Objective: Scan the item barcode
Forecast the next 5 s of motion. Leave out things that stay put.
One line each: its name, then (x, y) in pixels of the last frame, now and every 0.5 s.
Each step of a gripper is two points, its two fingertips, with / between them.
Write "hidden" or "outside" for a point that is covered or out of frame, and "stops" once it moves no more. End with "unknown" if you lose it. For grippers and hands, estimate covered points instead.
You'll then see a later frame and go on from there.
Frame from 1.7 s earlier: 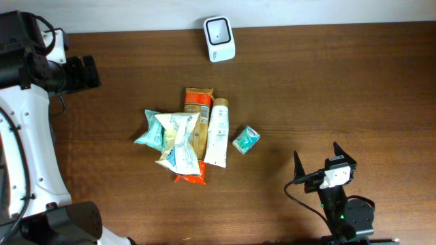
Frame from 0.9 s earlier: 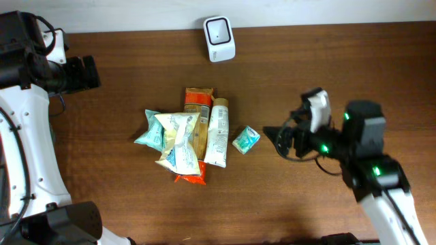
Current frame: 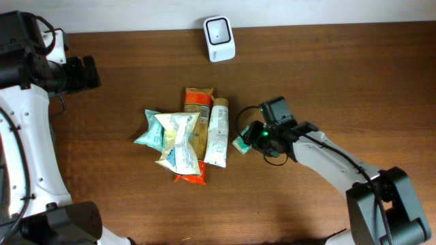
small teal tissue pack: (245, 140) (252, 141) (256, 141) (255, 139) hidden (260, 120) (260, 120) (259, 120) (257, 105) (250, 88) (232, 101)
right gripper: (245, 142)/(243, 137) (250, 143)/(247, 137) (258, 141)/(253, 134) (260, 144)/(256, 134) (255, 148)/(250, 136) (261, 128)/(257, 118) (266, 122)/(263, 115) (264, 125)/(262, 119) (261, 112)/(260, 107) (254, 96)/(253, 92) (237, 108)/(235, 103)

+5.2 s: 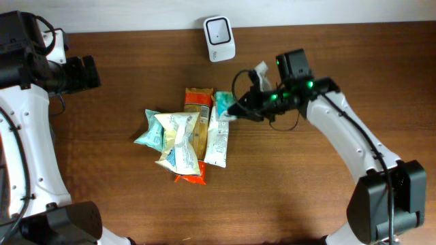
small teal tissue pack: (225, 106) hidden (221, 22) (255, 32) (288, 42) (334, 105) (339, 129) stops
white tube with gold cap: (218, 133) (218, 133) (218, 133) (218, 133) (218, 133) (218, 133) (218, 133) (218, 133) (228, 130) (237, 130) (233, 133)
right gripper: (230, 113)/(228, 108) (215, 23)/(221, 20) (219, 24)/(227, 20) (255, 39)/(259, 33) (290, 55)/(291, 46) (338, 105)/(338, 99) (295, 123)/(296, 117) (234, 136)/(237, 130) (224, 140)/(232, 136) (231, 137)/(245, 135) (230, 140)/(241, 136)

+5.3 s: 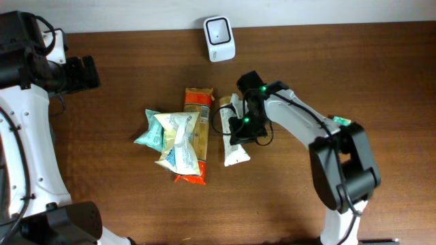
white tube with gold cap: (232, 131) (227, 91) (237, 83) (238, 46) (233, 24) (233, 36) (240, 55) (297, 87) (328, 122) (333, 126) (333, 126)
pale yellow snack bag: (178, 143) (178, 143) (178, 143) (178, 143) (178, 143) (178, 143) (178, 143) (178, 143) (178, 143) (181, 142) (195, 138)
right gripper: (230, 140)/(237, 133) (229, 114)/(228, 108) (236, 106)/(235, 101) (238, 63)/(241, 57) (236, 33)/(244, 27) (233, 49)/(242, 45) (237, 70)/(249, 65) (291, 97)/(307, 95) (304, 125)/(317, 123) (243, 116)/(247, 108) (231, 128)/(238, 121)

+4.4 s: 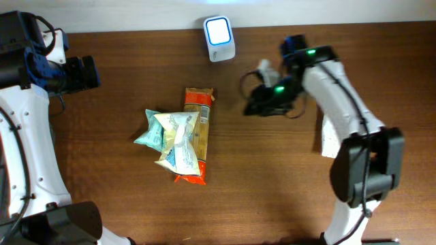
pale yellow snack bag: (178, 143) (192, 139) (206, 136) (233, 129) (239, 134) (242, 136) (242, 136) (242, 136) (237, 136) (233, 130) (231, 118)
right gripper: (245, 114)/(249, 105) (234, 126)/(240, 119) (222, 138)/(230, 132) (242, 126)/(255, 125) (235, 113)/(235, 99) (260, 96)/(262, 67) (253, 131)/(259, 109) (267, 144)/(251, 133) (256, 133)/(242, 123) (252, 129)/(248, 124) (250, 112)/(248, 106)

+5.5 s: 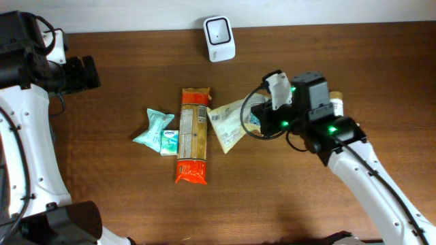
pale yellow snack bag: (238, 121) (243, 48) (244, 8) (238, 13) (240, 22) (255, 46) (269, 71) (341, 109) (368, 130) (371, 134) (372, 135)
right gripper: (255, 117)/(253, 110) (246, 49)/(251, 45) (234, 10)/(243, 7) (222, 13)/(230, 10) (228, 24)/(235, 19) (256, 47)/(260, 40) (283, 71)/(284, 61) (365, 113)/(364, 106) (402, 148)/(385, 121) (293, 125)/(290, 105) (203, 137)/(206, 120)

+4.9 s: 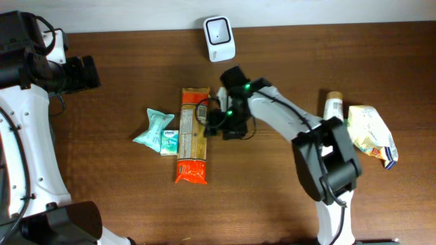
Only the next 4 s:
orange spaghetti packet: (193, 135) (193, 135) (230, 127) (213, 140) (219, 134) (226, 131) (214, 94) (227, 64) (241, 33)
right gripper: (205, 135)/(207, 118) (195, 144)/(204, 127) (225, 135)/(239, 131) (199, 175)/(211, 165) (213, 157)/(225, 143) (224, 148)/(236, 137) (214, 108)/(221, 99) (228, 82)/(235, 70) (242, 55)/(250, 41)

